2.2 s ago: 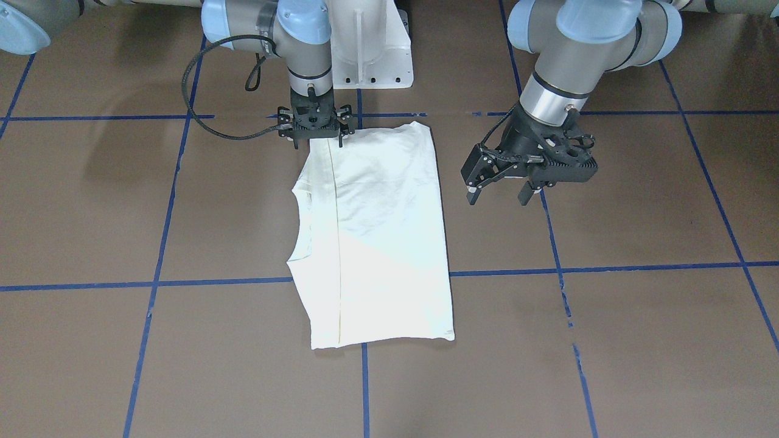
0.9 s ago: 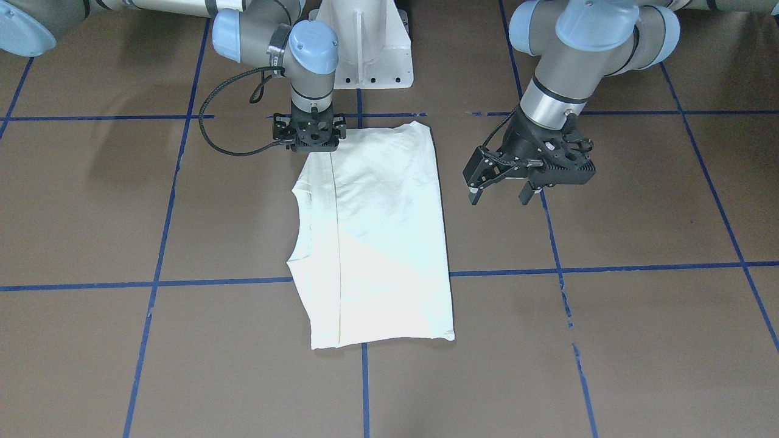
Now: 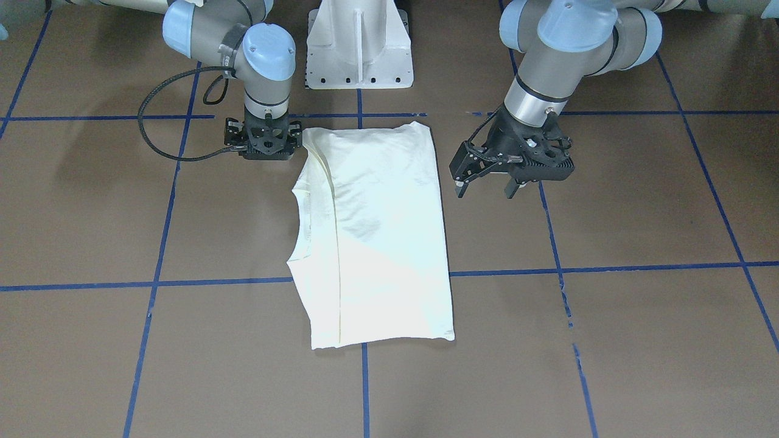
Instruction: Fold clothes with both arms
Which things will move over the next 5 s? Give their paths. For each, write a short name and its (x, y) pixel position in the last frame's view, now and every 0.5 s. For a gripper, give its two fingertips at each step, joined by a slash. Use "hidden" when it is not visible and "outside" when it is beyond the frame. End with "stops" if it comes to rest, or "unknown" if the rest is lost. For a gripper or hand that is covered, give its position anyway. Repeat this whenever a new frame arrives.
robot's left gripper: (504, 196)/(459, 195) (503, 196)/(457, 194) (505, 197)/(459, 196) (503, 200)/(458, 199) (500, 201)/(455, 199) (497, 200)/(453, 198) (489, 195)/(445, 193) stops
robot's right gripper: (285, 154)/(244, 153) (306, 166)/(262, 169) (336, 177)/(296, 182) (332, 171)/(292, 175) (323, 171)/(283, 174) (310, 177)/(270, 178) (274, 177)/(231, 179) (290, 182)/(246, 185) (305, 237)/(260, 241) (306, 276)/(260, 280) (276, 304)/(228, 309)

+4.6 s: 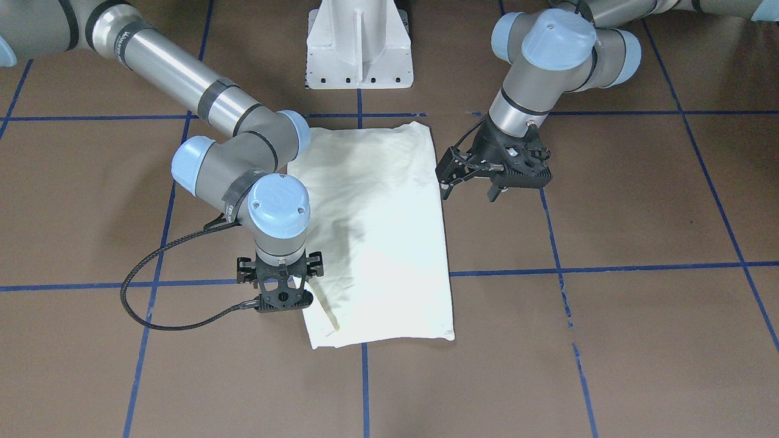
robot's left gripper: (487, 199)/(444, 197) (486, 199)/(442, 196) (464, 184)/(424, 184) (419, 138)/(386, 146) (425, 130)/(397, 143) (435, 130)/(410, 144) (435, 132)/(414, 144) (423, 138)/(421, 138) (418, 125)/(417, 125) (416, 119)/(414, 119) (413, 118)/(412, 119)
robot's right gripper: (304, 281)/(258, 285) (271, 308)/(223, 313) (296, 297)/(246, 304) (294, 246)/(245, 255) (301, 223)/(254, 231) (306, 220)/(259, 227) (305, 220)/(258, 227) (302, 221)/(255, 228) (313, 195)/(269, 200) (341, 149)/(305, 140) (336, 139)/(306, 124)

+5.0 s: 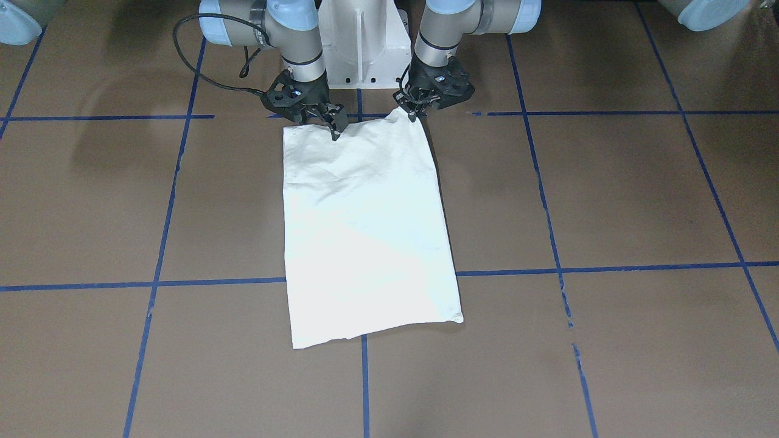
white shirt: (368, 229) (368, 228) (368, 226) (368, 226) (368, 226) (368, 217) (364, 191) (361, 176) (364, 200) (366, 220) (366, 227)
robot's left gripper: (413, 118)/(412, 119) (411, 118)/(410, 118) (412, 117)/(410, 118) (411, 117)/(410, 117) (411, 117)/(409, 117) (407, 106)/(406, 107) (397, 64)/(395, 64) (400, 65)/(398, 65) (432, 155)/(430, 155) (442, 219)/(437, 220) (459, 230)/(427, 235)
robot's right gripper: (336, 139)/(306, 124) (330, 140)/(301, 124) (326, 140)/(305, 128) (324, 140)/(309, 132) (319, 137)/(318, 136) (322, 124)/(321, 123) (322, 75)/(320, 75) (315, 96)/(314, 96) (315, 170)/(313, 170) (323, 236)/(319, 234) (320, 258)/(290, 244)

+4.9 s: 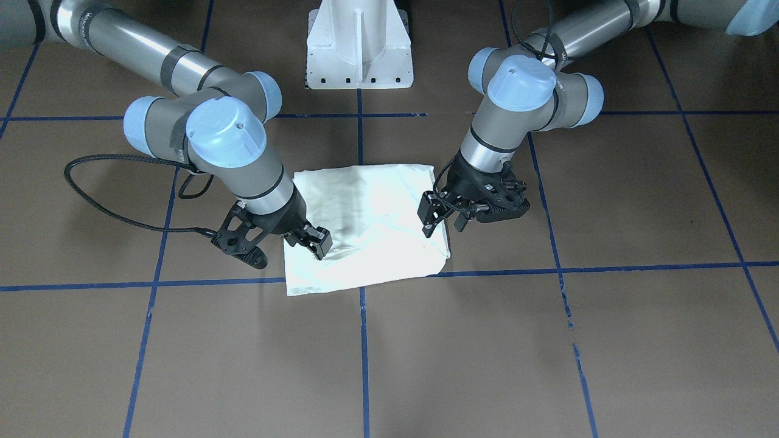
white shirt: (366, 227) (366, 227) (366, 227) (366, 227) (368, 222) (370, 214) stops
robot's left gripper: (453, 229)/(426, 233) (451, 212)/(414, 213) (436, 196)/(405, 197) (426, 186)/(394, 186) (422, 167)/(391, 162) (411, 142)/(381, 134) (416, 143)/(385, 133) (492, 167)/(457, 154) (646, 188)/(596, 181) outside outside
robot's right gripper: (323, 255)/(299, 243) (318, 259)/(277, 243) (310, 261)/(268, 246) (308, 262)/(265, 247) (305, 265)/(262, 250) (305, 267)/(262, 252) (298, 268)/(254, 254) (245, 274)/(198, 265) (106, 262)/(46, 260) outside outside

